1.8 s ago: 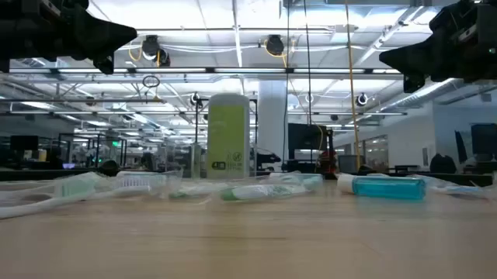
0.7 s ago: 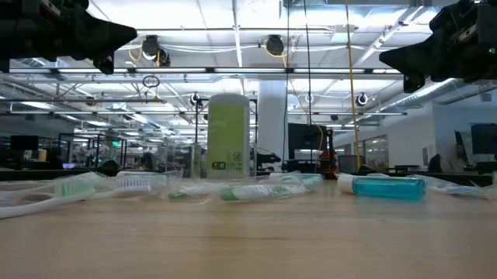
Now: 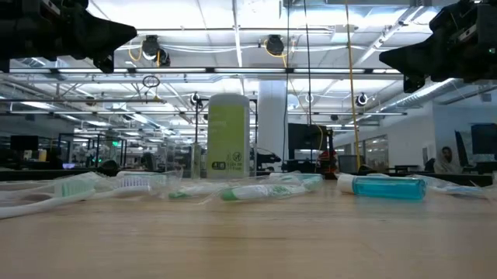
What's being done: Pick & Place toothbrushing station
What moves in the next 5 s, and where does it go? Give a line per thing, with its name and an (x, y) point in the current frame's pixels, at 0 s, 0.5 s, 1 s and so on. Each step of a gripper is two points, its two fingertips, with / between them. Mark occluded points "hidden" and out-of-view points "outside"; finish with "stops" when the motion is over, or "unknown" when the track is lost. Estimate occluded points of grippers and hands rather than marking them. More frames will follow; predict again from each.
wrapped green toothbrush: (149, 178) (149, 178) (149, 178) (149, 178) (149, 178) (149, 178) (149, 178) (149, 178) (149, 178) (149, 181) (165, 100)
robot's left gripper: (137, 33)/(136, 31) (137, 33)/(136, 32) (137, 31)/(136, 29) (138, 26)/(137, 24) (154, 5)/(154, 3) (168, 24)/(167, 23) (176, 49)/(176, 47) (165, 87)/(162, 79) (162, 146)/(151, 143) (143, 194)/(132, 194) (162, 138)/(161, 137)
robot's right gripper: (382, 63)/(382, 63) (382, 63)/(382, 63) (382, 63)/(382, 63) (382, 63)/(382, 63) (382, 63)/(382, 63) (382, 59)/(382, 59) (386, 28)/(386, 28) (372, 50)/(372, 52) (364, 64)/(363, 69) (364, 63)/(363, 68) (365, 56)/(364, 61)

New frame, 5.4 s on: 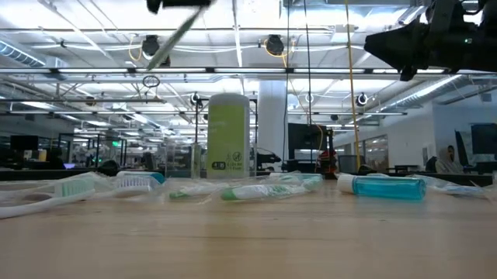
wrapped green toothbrush: (178, 36) (194, 64) (186, 112) (187, 107) (195, 108) (201, 111) (204, 121) (195, 142) (190, 143) (189, 138) (196, 140)
robot's left gripper: outside (208, 40)/(209, 39) (206, 94)/(207, 94) (199, 84)/(200, 83) (206, 87)/(207, 86) (205, 72)/(207, 71) (219, 87)/(220, 87) (217, 116)/(219, 116) (197, 119)/(203, 120) (190, 115)/(197, 114) (197, 91)/(202, 89)

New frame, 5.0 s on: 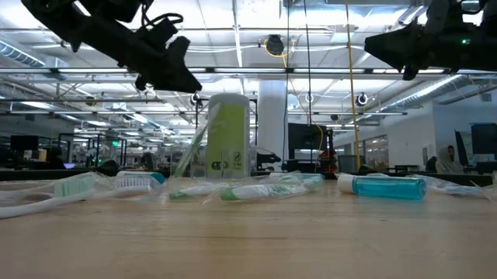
small blue mouthwash bottle: (141, 178) (141, 178) (141, 178) (141, 178) (141, 178) (141, 178) (144, 175) (151, 174) (162, 177) (172, 176) (207, 125)
robot's left gripper: (197, 91)/(202, 89) (192, 110)/(193, 106) (191, 109)/(191, 104) (129, 158)/(123, 162) (123, 164)/(117, 168) (133, 165)/(126, 169) (127, 173)/(119, 177) (133, 172)/(126, 175) (145, 183)/(140, 188) (154, 181)/(150, 185) (209, 107)/(203, 115)
robot's right gripper: (366, 47)/(365, 52) (357, 57)/(356, 63) (319, 101)/(318, 106) (311, 132)/(310, 135) (303, 122)/(303, 124) stops

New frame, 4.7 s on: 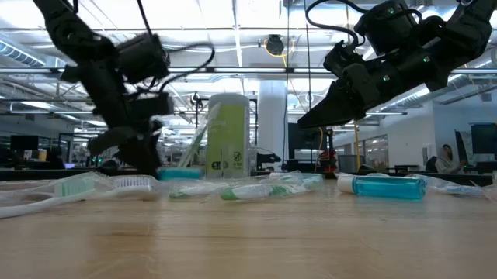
small blue mouthwash bottle: (175, 174) (228, 91) (226, 114) (206, 129) (208, 144) (211, 149) (213, 154) stops
robot's left gripper: (164, 172)/(161, 175) (225, 78)/(218, 87) (225, 98)/(216, 104) (208, 116)/(198, 120) (213, 131)/(203, 134) (214, 133)/(203, 136) (219, 130)/(200, 137) (237, 112)/(223, 125) (239, 103)/(231, 112) (223, 125)/(219, 133) (219, 126)/(216, 134)

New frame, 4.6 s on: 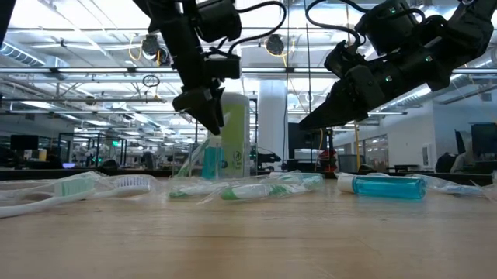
wrapped orange toothbrush: (374, 179) (374, 179) (374, 179) (374, 179) (374, 179) (374, 179) (374, 179) (374, 179) (371, 177) (360, 165) (307, 98)
robot's left gripper: (221, 126)/(218, 133) (222, 126)/(219, 134) (222, 128)/(219, 135) (215, 127)/(212, 135) (218, 115)/(215, 122) (187, 62)/(190, 61) (170, 100)/(174, 97) (177, 102)/(181, 100) stops
robot's right gripper: (302, 124)/(302, 126) (302, 124)/(302, 126) (302, 124)/(301, 125) (302, 124)/(301, 125) (300, 121)/(299, 122) (300, 118)/(299, 122) (334, 146)/(341, 146) (346, 176)/(356, 175) (349, 182)/(353, 182) (328, 153)/(328, 153) (291, 45)/(291, 45)

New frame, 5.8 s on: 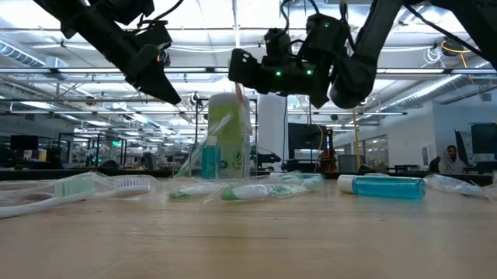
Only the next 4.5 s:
wrapped orange toothbrush: (241, 102) (241, 116) (237, 130) (234, 140) stops
robot's left gripper: (178, 103)/(180, 101) (177, 103)/(180, 101) (177, 103)/(180, 101) (177, 103)/(181, 100) (179, 98)/(178, 87) (161, 84)/(155, 62) outside outside outside outside
robot's right gripper: (235, 74)/(236, 74) (235, 86)/(235, 86) (229, 102)/(232, 103) (228, 111)/(236, 111) (255, 114)/(262, 109) (285, 104)/(289, 98) (286, 104)/(290, 98) (283, 101)/(286, 94) stops

